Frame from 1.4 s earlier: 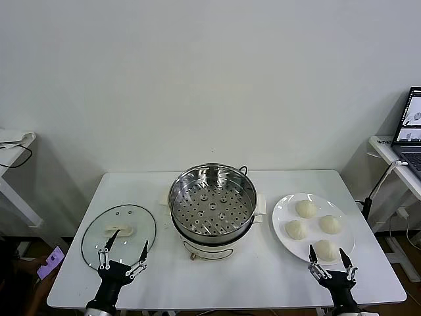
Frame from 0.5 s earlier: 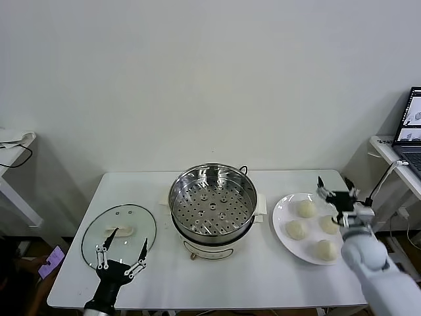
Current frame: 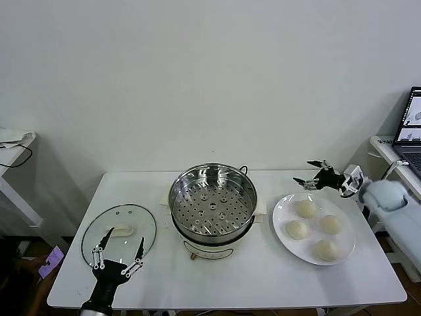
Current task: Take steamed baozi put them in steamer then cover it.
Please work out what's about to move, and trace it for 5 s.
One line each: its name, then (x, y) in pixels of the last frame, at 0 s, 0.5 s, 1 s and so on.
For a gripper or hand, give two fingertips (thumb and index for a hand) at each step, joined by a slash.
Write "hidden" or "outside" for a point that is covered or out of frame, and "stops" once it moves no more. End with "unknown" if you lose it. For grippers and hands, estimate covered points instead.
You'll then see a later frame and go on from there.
white baozi: (306, 209) (306, 209) (306, 209) (305, 208) (305, 206) (298, 186) (268, 162) (234, 169) (216, 185) (214, 186) (213, 187)
smartphone with purple screen: (51, 263) (51, 263) (51, 263) (51, 263) (51, 263) (51, 263) (51, 259) stops
human hand on the left: (45, 258)/(53, 255) (45, 258)/(53, 255) (45, 258)/(53, 255) (45, 258)/(53, 255) (45, 258)/(53, 255) (45, 258)/(53, 255) (45, 254)/(53, 252) stops
human hand on the right: (54, 269)/(62, 261) (54, 269)/(62, 261) (54, 269)/(62, 261) (54, 269)/(62, 261) (54, 269)/(62, 261) (54, 269)/(62, 261) (56, 264)/(62, 257) (58, 258)/(63, 251) (58, 258)/(63, 251) (55, 255)/(62, 254) (49, 263)/(61, 258)
robot's right gripper: (307, 167)/(296, 185) (312, 188)/(315, 209) (311, 195)/(318, 215) (307, 197)/(313, 216) (306, 200)/(311, 216) (299, 172)/(308, 188) (251, 151)/(270, 163) (222, 171)/(242, 177) (209, 183)/(229, 187) (206, 179)/(230, 184) (262, 168)/(282, 185)

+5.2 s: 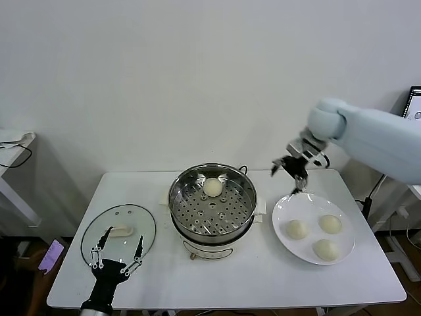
white baozi: (297, 229) (297, 229) (297, 229) (296, 228) (279, 205) (248, 181) (208, 193) (192, 202) (189, 206) stops
robot's right gripper: (282, 182)/(298, 203) (298, 210)/(307, 232) (297, 217)/(303, 238) (297, 218)/(302, 234) (286, 184)/(294, 201) (243, 175)/(254, 192) (207, 186)/(216, 202) (191, 194)/(199, 210) (193, 189)/(203, 210) (258, 175)/(272, 197) (316, 210)/(331, 233)

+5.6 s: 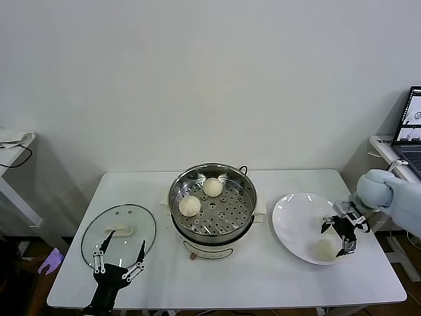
white baozi: (326, 250) (318, 235) (309, 220) (301, 205) (262, 208) (224, 211) (217, 222) (216, 224) stops
smartphone with purple screen: (51, 263) (50, 263) (50, 263) (50, 263) (51, 261) (51, 259) (54, 250) (51, 247) (49, 246) (49, 241) (40, 240)
human hand on the left: (45, 257)/(53, 255) (45, 257)/(53, 255) (45, 257)/(53, 255) (45, 257)/(53, 255) (45, 255)/(53, 253) (46, 253)/(54, 251) (47, 245)/(55, 244) (44, 242)/(52, 242) (42, 240)/(51, 240) (41, 234)/(50, 234) (39, 226)/(48, 228)
human hand on the right: (49, 265)/(60, 263) (48, 265)/(59, 262) (47, 265)/(58, 262) (47, 265)/(57, 261) (46, 267)/(58, 261) (45, 270)/(60, 262) (49, 265)/(60, 260) (47, 264)/(55, 261) (42, 265)/(50, 263) (39, 265)/(48, 264) outside
robot's left gripper: (113, 231)/(144, 241) (111, 230)/(143, 240) (110, 227)/(142, 237) (112, 224)/(145, 234) (110, 224)/(143, 234) (109, 223)/(142, 233) stops
robot's right gripper: (326, 234)/(340, 257) (324, 238)/(338, 260) (324, 238)/(333, 254) (292, 192)/(305, 207) (232, 181)/(252, 189) (210, 207)/(231, 207) (211, 223)/(232, 219) (206, 220)/(232, 216) (240, 169)/(265, 182) (317, 172)/(329, 194) (335, 204)/(343, 225)

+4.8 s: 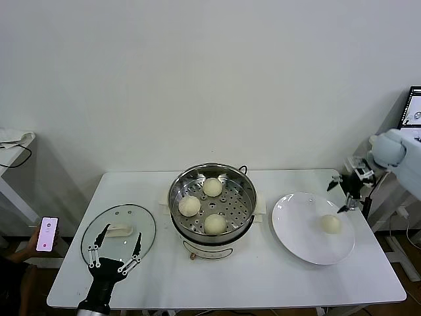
white baozi: (330, 224) (330, 224) (329, 220) (327, 208) (300, 186) (261, 183) (238, 194) (233, 201) (234, 206) stops
smartphone with purple screen: (47, 234) (29, 248) (21, 257) (30, 259) (32, 260) (27, 264) (26, 265) (27, 264) (34, 261) stops
human hand on the right: outside outside outside outside outside outside outside (35, 251)/(41, 246) (46, 252)/(49, 244) (43, 252)/(46, 243) (36, 250)/(43, 243)
robot's left gripper: (107, 225)/(140, 233) (106, 226)/(139, 234) (105, 225)/(138, 233) (106, 225)/(139, 232) (108, 223)/(141, 231) (107, 221)/(141, 230) (103, 219)/(137, 227) (102, 218)/(135, 226) (100, 218)/(134, 225) (99, 214)/(132, 221) (102, 202)/(131, 212)
robot's right gripper: (333, 193)/(342, 214) (336, 212)/(343, 233) (332, 214)/(337, 234) (330, 209)/(335, 226) (302, 170)/(311, 187) (256, 175)/(267, 193) (238, 186)/(247, 203) (234, 192)/(244, 208) (233, 191)/(244, 211) (228, 180)/(239, 202) (236, 126)/(226, 151)

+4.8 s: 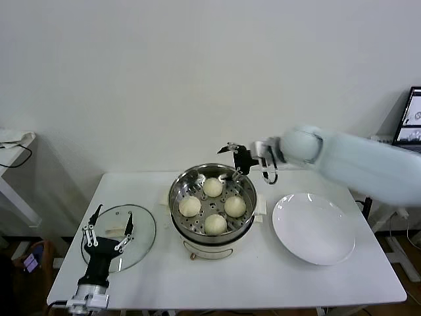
glass lid with white handle: (119, 238) (119, 238) (119, 238) (119, 238) (119, 238) (119, 238) (119, 238) (116, 234) (108, 217) (138, 201) (194, 192)
human hand on the right: (36, 250)/(43, 242) (35, 251)/(41, 243) (34, 251)/(39, 244) (34, 252)/(38, 245) (34, 252)/(38, 245) (35, 251)/(38, 244) (34, 252)/(37, 244) (32, 254)/(37, 245) (34, 254)/(38, 244) (34, 257)/(39, 242) (30, 263)/(38, 239)
robot's left gripper: (99, 206)/(131, 214) (107, 208)/(128, 221) (114, 220)/(124, 234) (117, 220)/(123, 234) (116, 216)/(121, 229) (115, 211)/(119, 224) (116, 215)/(118, 223) (117, 218)/(117, 220) (101, 199)/(102, 201) (119, 168)/(121, 170) (181, 166)/(182, 168)
robot's right gripper: (222, 150)/(224, 176) (278, 123)/(256, 139) (323, 184)/(297, 186) (331, 200)/(304, 199) (330, 206)/(303, 205) (330, 208)/(303, 207) (331, 206)/(304, 205) stops

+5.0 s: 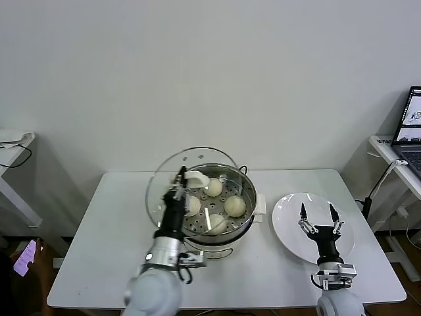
glass lid with white handle: (194, 192) (209, 196) (218, 199) (217, 199) (214, 199) stops
smartphone with purple screen: (25, 258) (25, 258) (23, 260) (14, 264) hidden hidden hidden hidden hidden hidden hidden
human hand on the right: (30, 263)/(38, 239) (29, 260)/(39, 239) (31, 254)/(41, 238) (28, 254)/(32, 241) (6, 257)/(8, 245) outside outside outside outside outside outside
robot's left gripper: (181, 166)/(182, 168) (210, 169)/(211, 172) (216, 171)/(216, 174) (216, 171)/(217, 173) (214, 172)/(214, 175) (212, 173)/(212, 176) (212, 174)/(212, 177) (213, 171)/(213, 182) (207, 171)/(209, 189) (173, 167)/(186, 188) (128, 173)/(156, 186)

